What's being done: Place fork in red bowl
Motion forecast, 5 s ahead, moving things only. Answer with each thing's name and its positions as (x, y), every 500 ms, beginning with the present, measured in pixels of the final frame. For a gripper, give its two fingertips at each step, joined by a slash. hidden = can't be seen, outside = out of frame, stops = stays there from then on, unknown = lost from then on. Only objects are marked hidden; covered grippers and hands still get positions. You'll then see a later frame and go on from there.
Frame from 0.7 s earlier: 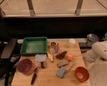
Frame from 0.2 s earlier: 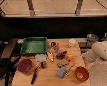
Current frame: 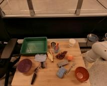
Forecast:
robot's right gripper: (87, 69)/(81, 57) (87, 69)/(81, 57) (87, 69)/(81, 57) (87, 69)/(81, 57) (87, 69)/(81, 57) (84, 68)/(77, 56) (76, 68)/(71, 57) (71, 70)/(69, 59) (72, 72)/(71, 61) (72, 72)/(71, 61) (73, 73)/(69, 63)

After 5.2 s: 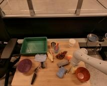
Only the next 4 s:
metal fork: (71, 69) (70, 69) (70, 69) (71, 67) (74, 62) (80, 65) (81, 69) (82, 72) (83, 74)
blue sponge: (61, 72) (61, 72) (58, 71) (57, 71) stops
robot's right gripper: (73, 74)/(69, 64) (71, 71)/(70, 67) (71, 69)/(71, 68) (73, 67)/(72, 67) (77, 62)/(77, 61) (84, 66)/(84, 65) (87, 70)/(87, 69) (88, 77)/(86, 70) (88, 81)/(84, 69)

